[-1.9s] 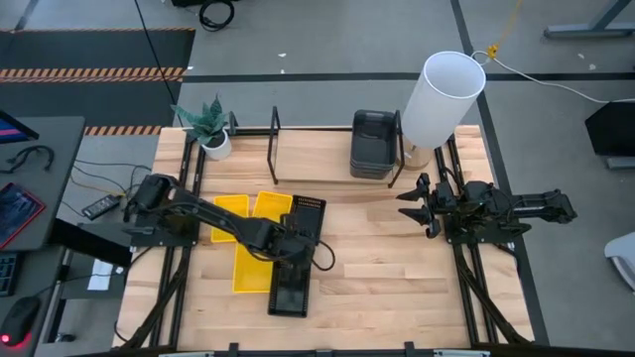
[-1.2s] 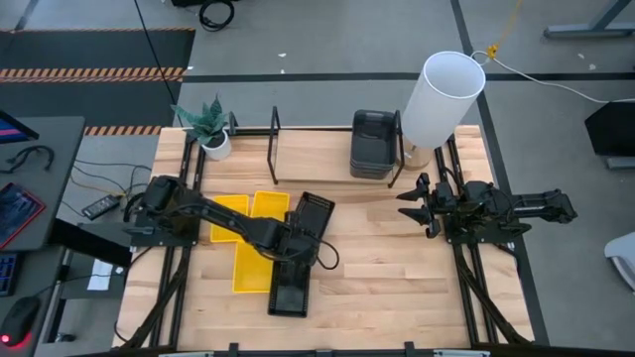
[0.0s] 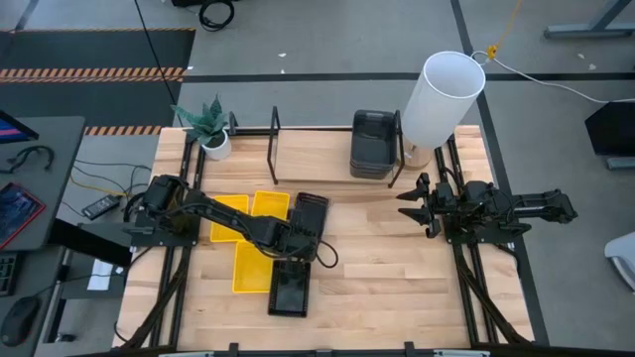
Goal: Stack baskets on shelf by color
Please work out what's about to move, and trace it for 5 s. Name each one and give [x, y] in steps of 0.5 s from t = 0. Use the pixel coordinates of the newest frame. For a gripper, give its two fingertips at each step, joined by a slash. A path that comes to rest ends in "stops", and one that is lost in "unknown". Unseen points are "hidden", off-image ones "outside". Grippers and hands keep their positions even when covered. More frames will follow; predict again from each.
black mesh basket: [309, 218] [315, 222] [306, 250] [292, 282] [288, 283] [289, 285] [290, 287] [290, 287] [290, 286] [300, 258] [313, 200]
black mesh basket: [290, 289] [290, 289] [290, 289] [290, 289] [290, 289] [290, 289] [290, 289] [290, 289] [290, 287] [300, 259] [313, 201]
robot's left gripper: [304, 240]/[304, 242] [313, 242]/[313, 242] [308, 268]/[308, 269] [289, 303]/[289, 303] [287, 297]/[287, 300] [293, 300]/[295, 315] [291, 307]/[295, 323] [291, 308]/[292, 318] [293, 312]/[293, 313] [303, 281]/[303, 283] [315, 222]/[315, 223]

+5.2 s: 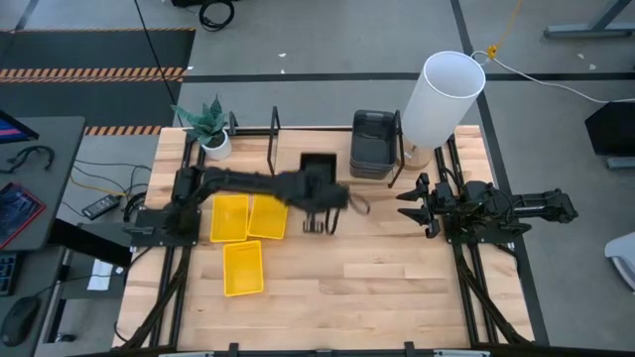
black mesh basket: [319, 178] [334, 151] stops
black mesh basket: [319, 178] [334, 152] stops
yellow basket: [269, 215] [269, 215] [269, 215] [269, 215] [269, 215] [269, 215] [269, 215] [269, 215] [276, 218] [284, 197] [292, 169]
robot's left gripper: [320, 200]/[320, 201] [334, 174]/[334, 175] [337, 172]/[337, 175] [343, 166]/[344, 176] [326, 205]/[326, 216] [296, 233]/[297, 242] [279, 235]/[279, 240] [269, 235]/[270, 244] [277, 240]/[277, 240] [304, 224]/[304, 224] [305, 181]/[305, 181]

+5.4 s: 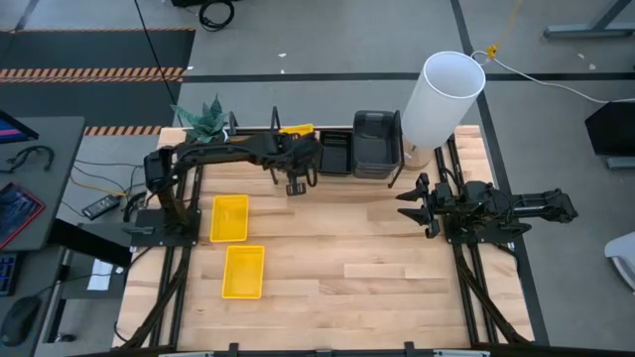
yellow basket: [243, 272] [243, 272] [243, 272] [243, 272] [243, 272] [243, 272] [246, 263] [250, 254] [245, 241] [234, 226] [226, 214]
robot's left gripper: [304, 169]/[304, 169] [304, 174]/[304, 177] [302, 165]/[303, 174] [308, 195]/[309, 204] [267, 256]/[270, 263] [249, 291]/[255, 303] [244, 291]/[248, 307] [260, 304]/[260, 304] [263, 250]/[263, 250] [231, 230]/[231, 230] [234, 237]/[234, 237]

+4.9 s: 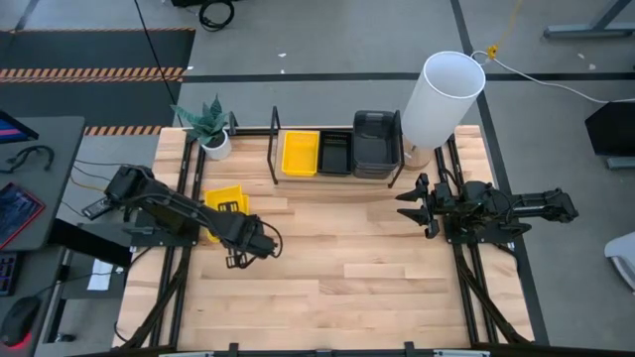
yellow basket: [225, 213] [228, 216] [229, 218] [230, 218] [230, 217] [238, 214] [274, 192] [298, 136] [298, 146] [300, 152] [299, 152]
yellow basket: [229, 218] [229, 218] [229, 218] [230, 218] [230, 218] [238, 215] [274, 193] [299, 137] [299, 147] [300, 153] [299, 153]
robot's left gripper: [233, 236]/[233, 236] [231, 237]/[233, 244] [233, 235]/[236, 246] [241, 231]/[244, 240] [235, 237]/[238, 245] [240, 242]/[241, 246] [290, 215]/[290, 215] [309, 158]/[310, 158] [306, 167]/[306, 167] stops

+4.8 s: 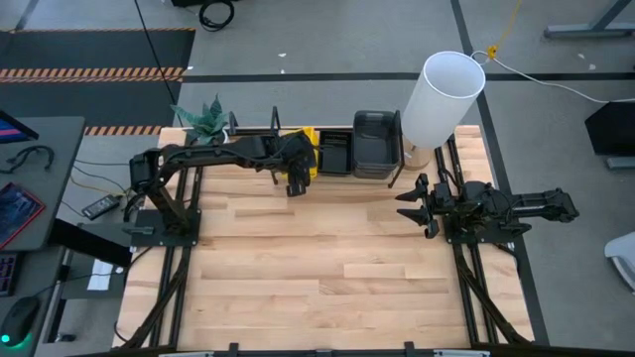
robot's left gripper: [306, 163]/[307, 174] [304, 172]/[304, 173] [299, 172]/[299, 173] [297, 165]/[300, 173] [302, 159]/[305, 169] [299, 161]/[302, 171] [296, 170]/[297, 176] [292, 172]/[292, 172] [288, 172]/[289, 173] [289, 176]/[289, 177] [296, 167]/[298, 177]

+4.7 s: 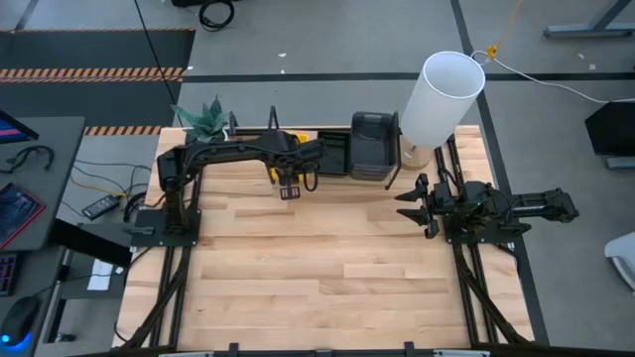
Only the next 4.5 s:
robot's left gripper: [290, 172]/[291, 178] [308, 162]/[310, 171] [308, 163]/[310, 171] [285, 176]/[286, 183] [266, 193]/[266, 200] [255, 206]/[255, 214] stops

